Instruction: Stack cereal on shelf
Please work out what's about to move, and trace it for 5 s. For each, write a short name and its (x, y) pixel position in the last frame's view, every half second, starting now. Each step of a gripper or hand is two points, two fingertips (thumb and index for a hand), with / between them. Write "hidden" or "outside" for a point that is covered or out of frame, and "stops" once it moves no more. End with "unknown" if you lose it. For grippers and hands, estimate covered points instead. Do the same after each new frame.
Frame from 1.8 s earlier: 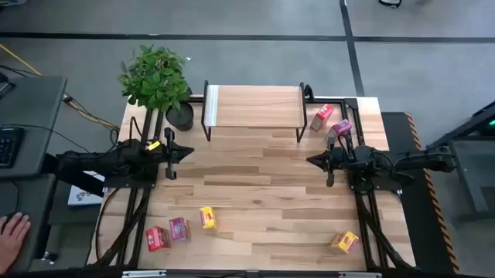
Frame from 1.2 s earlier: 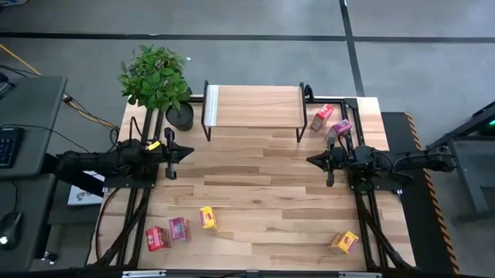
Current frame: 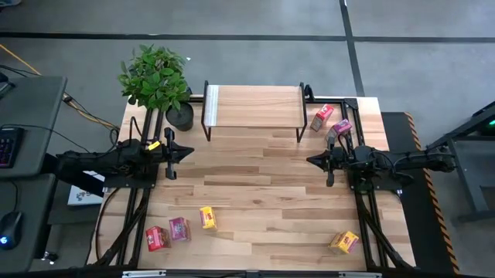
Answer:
robot's right gripper: (306, 160)/(306, 160) (306, 160)/(306, 160) (306, 160)/(306, 160) (306, 160)/(306, 160) (306, 160)/(306, 160) (306, 160)/(306, 160) (306, 160)/(306, 160) (306, 160)/(306, 160) (310, 155)/(310, 155) (328, 117)/(327, 116) (337, 123)/(351, 130)

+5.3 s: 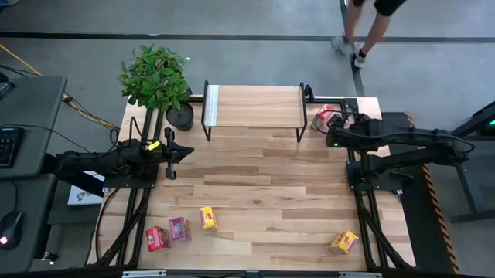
purple cereal box: hidden (339, 131) (339, 131) (335, 136) (329, 144) (323, 152) (298, 116) (286, 88) (290, 82) (290, 85) (290, 86)
robot's right gripper: (335, 126)/(347, 137) (339, 122)/(346, 136) (336, 120)/(345, 133) (334, 123)/(343, 135) (335, 127)/(340, 132) (318, 147)/(322, 147) (291, 102)/(293, 98) (282, 88)/(284, 83) (289, 84)/(289, 78) (286, 88)/(287, 83) (287, 89)/(288, 81)

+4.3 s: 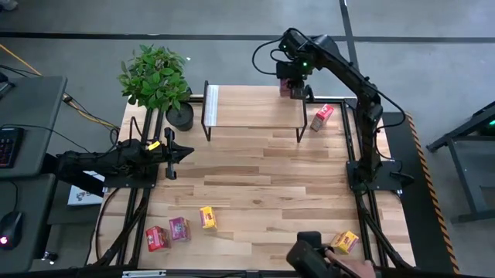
robot's right gripper: (288, 88)/(287, 82) (287, 88)/(288, 83) (287, 91)/(288, 80) (286, 89)/(287, 77) (283, 87)/(284, 75) (285, 93)/(287, 83) (308, 130)/(311, 122) (321, 116)/(331, 122) (318, 108)/(326, 116) (325, 99)/(335, 106) (323, 103)/(333, 110)

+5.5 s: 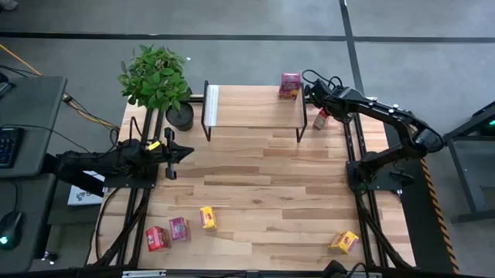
red cereal box: (324, 116) (324, 116) (329, 111) (316, 97) (283, 96) (263, 93) (265, 86) stops
hand on the right: outside outside outside outside outside outside (293, 274)/(298, 263) (291, 270)/(297, 258) (289, 269)/(296, 255) stops
robot's right gripper: (322, 106)/(333, 112) (321, 108)/(331, 115) (327, 107)/(332, 110) (321, 88)/(325, 85) (269, 97)/(272, 91) (261, 95)/(262, 89) (265, 89)/(265, 83) (264, 90)/(264, 85) (260, 89)/(261, 82) stops

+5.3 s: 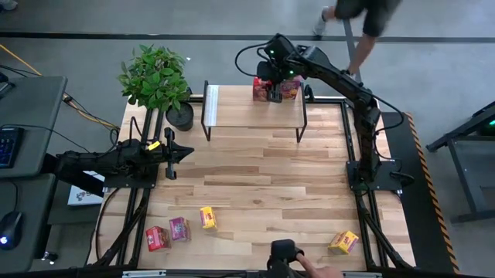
robot's left gripper: (194, 150)/(194, 150) (194, 150)/(194, 150) (194, 150)/(194, 150) (194, 150)/(194, 150) (194, 150)/(194, 150) (194, 150)/(194, 150) (187, 146)/(187, 146) (176, 129)/(174, 132) (183, 190)/(172, 200) (181, 225)/(168, 232) (184, 229)/(172, 236)
robot's right gripper: (263, 88)/(263, 77) (265, 83)/(267, 72) (285, 99)/(286, 88) (311, 103)/(311, 91) (304, 126)/(305, 117) (303, 121)/(303, 114) (304, 116)/(304, 111) (304, 111)/(305, 106) (305, 111)/(305, 106) (302, 119)/(303, 114) (301, 123)/(304, 117)

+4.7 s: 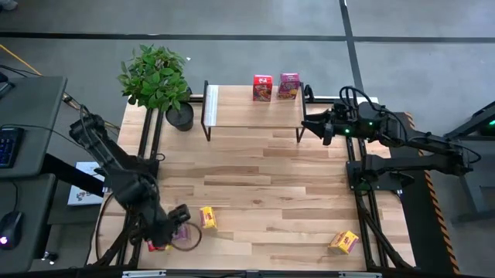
robot's left gripper: (177, 233)/(164, 239) (182, 228)/(170, 233) (181, 227)/(169, 230) (186, 223)/(174, 227) (185, 226)/(173, 232) (185, 227)/(174, 234) (186, 225)/(175, 232) (191, 220)/(177, 231) (185, 224)/(170, 234) stops

